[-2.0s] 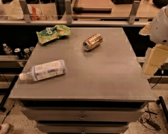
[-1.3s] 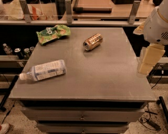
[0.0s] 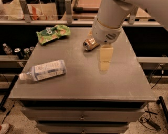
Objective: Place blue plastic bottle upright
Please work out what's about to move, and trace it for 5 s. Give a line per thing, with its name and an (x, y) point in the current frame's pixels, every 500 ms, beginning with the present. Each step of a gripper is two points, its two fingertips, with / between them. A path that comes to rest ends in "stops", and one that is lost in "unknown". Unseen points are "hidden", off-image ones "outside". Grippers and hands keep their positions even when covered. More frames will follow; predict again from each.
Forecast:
white robot gripper with yellow fingers: (103, 73)/(89, 35) (96, 75)/(82, 38) (81, 80)/(67, 43) (65, 82)/(52, 46) (54, 83)/(45, 48) (48, 84)/(41, 49) (45, 85)/(40, 50) (45, 87)/(40, 52) (45, 89)/(41, 54) (45, 88)/(41, 57) (45, 82)/(42, 65)

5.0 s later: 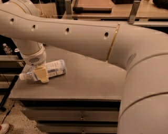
clear plastic bottle with blue and white label: (44, 71) (43, 68) (41, 65) (40, 60) (41, 54) (41, 54) (42, 54) (44, 49) (42, 45) (37, 43) (35, 42)
white robot gripper with yellow fingers: (45, 82)/(42, 65) (44, 78)/(41, 62) (43, 74)/(40, 59) (41, 69)/(40, 54) (42, 62)/(43, 48) (41, 62)/(42, 48) (41, 62)/(44, 48) (42, 58)/(45, 44) (39, 53)/(43, 40) (34, 50)/(38, 38) (32, 50)/(37, 38)

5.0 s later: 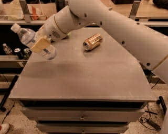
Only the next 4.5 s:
clear plastic bottle with blue and white label: (35, 42) (35, 44) (33, 48) (32, 51) (32, 54) (32, 54) (33, 54) (33, 54) hidden hidden
white robot gripper with yellow fingers: (32, 50)/(37, 38) (31, 52)/(37, 40) (29, 56)/(34, 43) (28, 60)/(33, 47) (27, 62)/(32, 48) (27, 62)/(32, 49) (28, 62)/(33, 49) (30, 64)/(35, 47) (33, 71)/(40, 41) (34, 71)/(41, 41)

